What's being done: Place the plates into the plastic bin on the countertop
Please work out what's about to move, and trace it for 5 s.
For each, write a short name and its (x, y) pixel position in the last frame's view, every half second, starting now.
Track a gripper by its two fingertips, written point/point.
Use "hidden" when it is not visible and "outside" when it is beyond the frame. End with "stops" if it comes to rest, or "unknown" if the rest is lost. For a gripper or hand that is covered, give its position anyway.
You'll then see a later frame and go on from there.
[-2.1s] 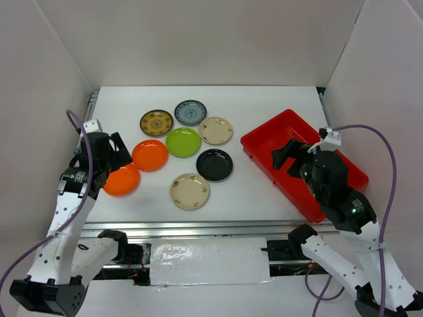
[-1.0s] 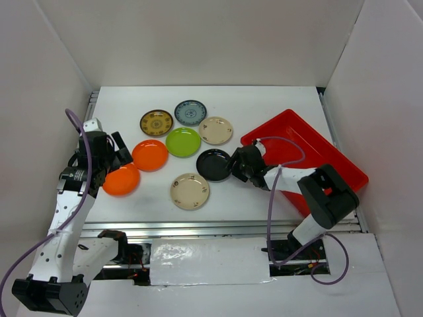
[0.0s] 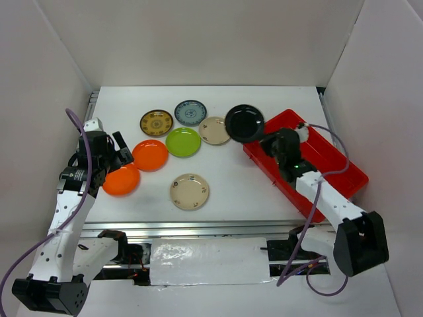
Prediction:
black plate: (245, 124) (283, 138) (278, 149) hidden (278, 149) (278, 149) (278, 149) (278, 149) hidden hidden hidden
cream floral plate: (190, 192) (190, 192) (190, 192) (190, 192) (190, 192) (200, 185) (273, 134) (286, 143) (278, 147) stops
robot's right gripper: (259, 136)/(259, 136) (293, 155)/(293, 155) (286, 141)/(294, 160) (216, 156)/(232, 160) (204, 190)/(214, 192) (210, 188)/(210, 188) (290, 147)/(290, 147) (293, 155)/(295, 158) (275, 127)/(288, 142) (192, 151)/(207, 162) (191, 139)/(198, 148)

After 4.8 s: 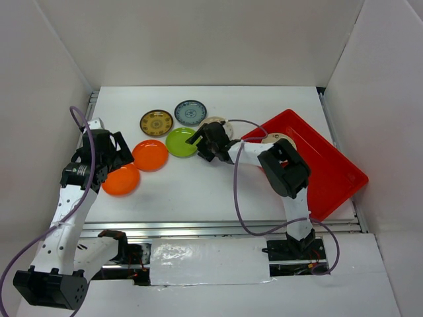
green plate: (183, 142) (183, 141) (183, 141) (208, 110) (269, 124) (282, 141) (279, 147) stops
orange plate: (150, 155) (150, 155) (150, 155) (150, 155) (150, 155) (150, 155) (150, 155) (150, 155) (156, 156) (169, 161) (169, 161)
robot's left gripper: (105, 164)/(128, 154) (105, 164)/(128, 154) (105, 164)/(128, 154) (105, 164)/(129, 154) (108, 164)/(131, 154) (108, 164)/(132, 154) (105, 164)/(129, 154) (97, 168)/(120, 155) (97, 168)/(121, 155) (101, 167)/(124, 155) (102, 166)/(125, 155)
robot's right gripper: (188, 140)/(200, 152) (193, 141)/(198, 148) (196, 146)/(196, 146) (204, 126)/(204, 126) (298, 138)/(298, 138) (289, 143)/(295, 155) (242, 124)/(256, 135) (156, 154)/(172, 162) (157, 151)/(171, 161) (167, 152)/(182, 161) (179, 158)/(192, 165)

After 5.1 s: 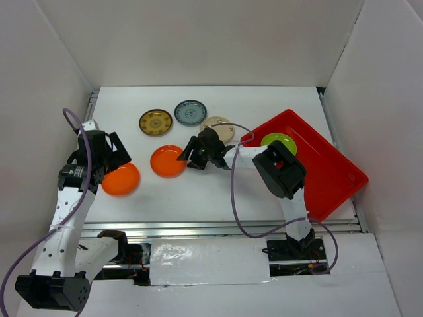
orange plate: (169, 161) (167, 159) (279, 123) (284, 147) (279, 147) stops
robot's left gripper: (102, 166)/(125, 154) (103, 166)/(126, 154) (107, 163)/(130, 153) (108, 163)/(131, 153) (102, 166)/(125, 154) (81, 173)/(102, 155) (83, 173)/(104, 155) (85, 171)/(107, 154) (87, 170)/(109, 154) stops
robot's right gripper: (178, 159)/(188, 165) (185, 160)/(185, 160) (294, 135)/(294, 135) (288, 150)/(296, 163) (235, 135)/(251, 144) (132, 174)/(149, 177) (129, 173)/(144, 178) (138, 173)/(141, 174) stops

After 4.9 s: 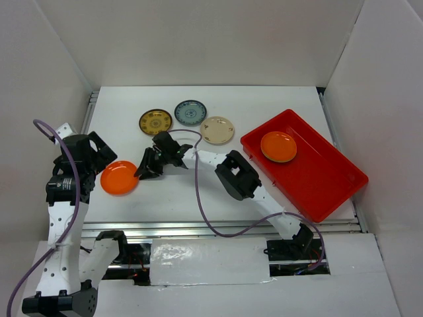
orange plate: (120, 178) (120, 178) (120, 177) (119, 175) (121, 174) (132, 171) (169, 146) (240, 120) (276, 137) (279, 143) (279, 145)
robot's left gripper: (87, 168)/(109, 151) (88, 167)/(109, 150) (89, 167)/(110, 150) (89, 166)/(110, 150) (88, 166)/(110, 150) (89, 166)/(110, 150) (90, 166)/(111, 151) (91, 166)/(113, 151) (92, 166)/(114, 151) (97, 164)/(118, 150) (141, 152)/(151, 136)
robot's right gripper: (136, 175)/(141, 178) (137, 171)/(140, 173) (138, 173)/(140, 174) (138, 175)/(139, 176) (140, 177)/(140, 177) (151, 178)/(151, 178) (179, 158)/(179, 158) (260, 132)/(260, 132) (291, 151)/(291, 151) (289, 141)/(295, 158) (251, 140)/(260, 143)

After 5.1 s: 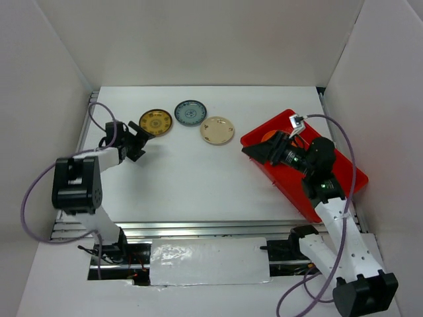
yellow patterned plate: (155, 122) (158, 118) (150, 115) (181, 140) (197, 139) (276, 131) (280, 141) (280, 145) stops
blue patterned plate: (190, 113) (191, 112) (191, 112) (191, 112) (191, 112) (191, 112) (191, 112) (193, 113) (179, 116) (194, 133) (204, 141)
robot's left gripper: (144, 151)/(153, 135) (148, 130)/(151, 124) (138, 127)/(138, 127) (164, 146)/(164, 145) (167, 152)/(180, 143) (168, 129)/(182, 119) (171, 123)/(185, 113) (178, 117)/(180, 116) (163, 120)/(163, 120) (181, 138)/(181, 138) (186, 138)/(186, 137)
robot's right gripper: (244, 147)/(252, 148) (240, 165)/(248, 159) (224, 154)/(235, 155) (200, 135)/(211, 136) (210, 136)/(210, 136) (292, 135)/(292, 136) (292, 133)/(300, 152) (300, 124)/(309, 142) (242, 133)/(254, 141) (209, 126)/(221, 130) (213, 132)/(219, 135)

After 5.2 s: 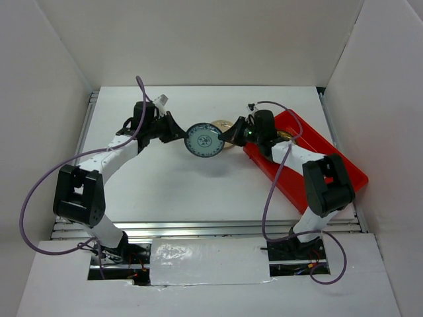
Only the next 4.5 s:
blue patterned plate: (204, 140) (266, 129) (285, 144) (280, 144) (280, 144) (280, 144) (280, 144) (280, 144) (280, 144) hidden
cream floral plate: (222, 134) (222, 134) (222, 134) (223, 134) (224, 133) (203, 141) (204, 143) (236, 142) (283, 140) (280, 143)
robot's left gripper: (187, 134)/(187, 134) (174, 131)/(190, 123) (192, 138)/(207, 131) (199, 132)/(212, 126) (209, 132)/(209, 132) (183, 135)/(183, 135) (189, 144)/(189, 144) (173, 143)/(192, 136) (167, 145)/(187, 139) (163, 145)/(186, 140)
robot's right gripper: (219, 137)/(219, 137) (283, 136)/(283, 136) (297, 139)/(304, 157) (304, 133)/(312, 151) (293, 135)/(303, 152) (232, 139)/(246, 147) (215, 143)/(227, 149) (246, 139)/(246, 139) (294, 142)/(297, 150) (306, 128)/(318, 147)

